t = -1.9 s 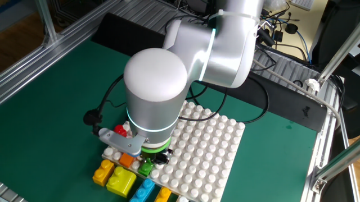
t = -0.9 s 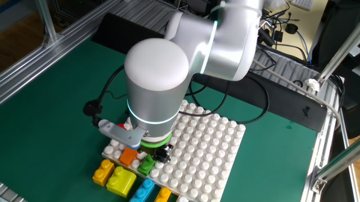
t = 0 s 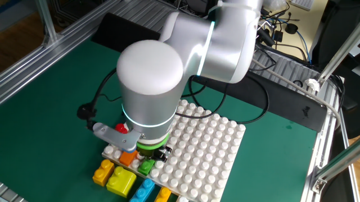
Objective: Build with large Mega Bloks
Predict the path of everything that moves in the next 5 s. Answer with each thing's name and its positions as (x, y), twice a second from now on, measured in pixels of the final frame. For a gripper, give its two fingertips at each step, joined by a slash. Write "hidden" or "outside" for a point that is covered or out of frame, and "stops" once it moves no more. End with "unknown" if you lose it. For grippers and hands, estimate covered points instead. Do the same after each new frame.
gripper: (150, 158)/(148, 158) (148, 161)/(148, 161) (145, 154)/(145, 154) (133, 144)/(133, 144) (123, 135)/(123, 135) (118, 132)/(118, 132) (118, 133)/(118, 133) (119, 133)/(119, 133) (119, 133)/(119, 133) (119, 133)/(119, 133) (119, 130)/(119, 130)

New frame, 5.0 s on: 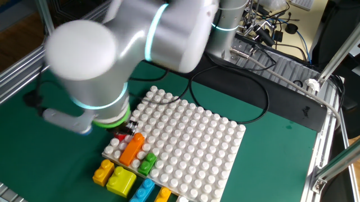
gripper: (119, 132)/(119, 132) (120, 125)/(120, 125) (121, 127)/(121, 127) (121, 128)/(121, 128) (122, 128)/(122, 128) (123, 126)/(123, 126) (119, 143)/(119, 143) (120, 153)/(113, 149) (123, 149)/(113, 143) stops

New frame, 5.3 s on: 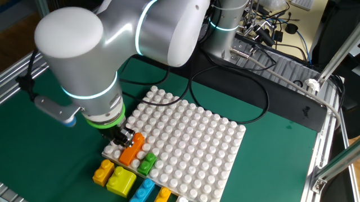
yellow-orange block: (103, 172) (103, 172) (103, 172) (103, 172) (103, 172) (103, 172) (103, 172) (103, 172) (103, 172) (103, 171) (101, 164)
gripper: (124, 146)/(114, 140) (123, 148)/(113, 141) (111, 166)/(95, 155) (107, 167)/(96, 159) (109, 168)/(99, 161) (110, 169)/(100, 163) (106, 172)/(96, 166) (109, 172)/(98, 166) (108, 176)/(98, 170) (107, 174)/(99, 169) (105, 167)/(97, 162)

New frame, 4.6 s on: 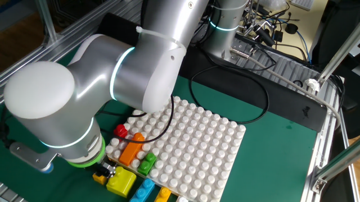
yellow-orange block: (103, 171) (104, 163) (118, 159) (138, 158) (157, 157) (160, 161) (162, 166) (165, 171) stops
gripper: (107, 174)/(99, 169) (105, 167)/(97, 162) (119, 162)/(112, 157) (141, 157)/(134, 151) (158, 161)/(151, 155) (164, 164)/(156, 159) (170, 170)/(162, 164) (169, 175)/(161, 170) (170, 174)/(163, 169) (170, 176)/(162, 171) (170, 177)/(162, 173)

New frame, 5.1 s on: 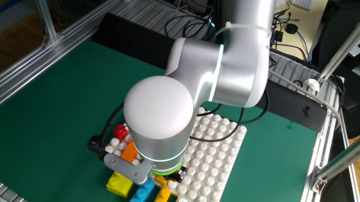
gripper: (170, 177)/(162, 173) (170, 178)/(162, 173) (170, 178)/(162, 174) (175, 179)/(159, 169) (169, 180)/(146, 165) (150, 187)/(126, 172) (139, 184)/(115, 171) (130, 187)/(105, 174) (130, 186)/(106, 174) (129, 190)/(106, 178) (132, 187)/(109, 176)

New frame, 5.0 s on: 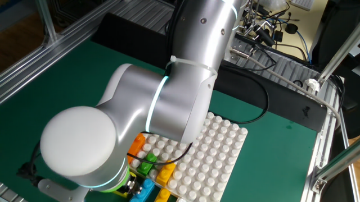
lime green square block: (121, 181) (120, 181) (120, 181) (117, 182) (116, 183) (125, 183) (142, 177) (152, 182) (158, 176) (165, 168) (164, 171)
gripper: (132, 188)/(108, 177) (131, 189)/(108, 178) (130, 188)/(108, 179) (126, 188)/(107, 180) (121, 190)/(102, 181) (132, 187)/(113, 176) (152, 179)/(135, 166) (163, 184)/(146, 171) (169, 179)/(153, 166) (171, 179)/(154, 165) (172, 177)/(155, 164)

